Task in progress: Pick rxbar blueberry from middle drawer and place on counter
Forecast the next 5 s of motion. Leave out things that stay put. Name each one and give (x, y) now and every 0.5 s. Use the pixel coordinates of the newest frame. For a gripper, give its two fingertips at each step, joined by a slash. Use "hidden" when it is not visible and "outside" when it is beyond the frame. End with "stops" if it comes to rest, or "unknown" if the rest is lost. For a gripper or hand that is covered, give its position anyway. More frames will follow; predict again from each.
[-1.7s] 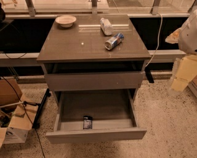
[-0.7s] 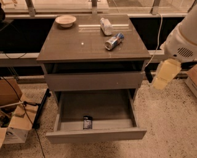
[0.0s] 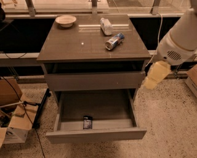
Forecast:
robot gripper with yellow fingers: (144, 90)/(158, 54) (126, 91)/(145, 65) (117, 92)/(138, 72) (112, 94)/(136, 77) (106, 99)/(131, 90) (105, 99)/(130, 90) (103, 100)/(129, 94) (100, 103)/(127, 98) (96, 105)/(122, 104) (92, 106)/(119, 106) (89, 106)/(115, 108)

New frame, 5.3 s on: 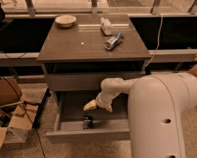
dark blue rxbar snack bar: (88, 123) (88, 123) (88, 123) (88, 123) (86, 123) (84, 123) (86, 123) (90, 118) (97, 114) (115, 111) (134, 102)
robot gripper with yellow fingers: (84, 109)/(111, 112) (76, 114)/(103, 117) (72, 118)/(99, 122) (77, 124)/(94, 125) (79, 125)/(90, 127) (79, 125)/(88, 127) (81, 124)/(90, 126) (86, 119)/(96, 122) (94, 114)/(101, 118) (112, 110)/(116, 114) (130, 102)/(131, 106)

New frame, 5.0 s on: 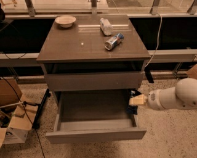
dark blue rxbar snack bar: (134, 102) (138, 92) (143, 83) (140, 74) (131, 60) (119, 49) (102, 43) (94, 37) (89, 34) (85, 36) (84, 45)
robot gripper with yellow fingers: (130, 102)/(131, 106) (134, 93)/(136, 96) (138, 84)/(140, 85) (135, 75)/(137, 77) (127, 62)/(129, 63) (115, 52)/(117, 52) (99, 45)/(101, 45) (90, 40)/(92, 39) (85, 37)/(88, 36) (80, 35)/(86, 32) (74, 35)/(89, 27)

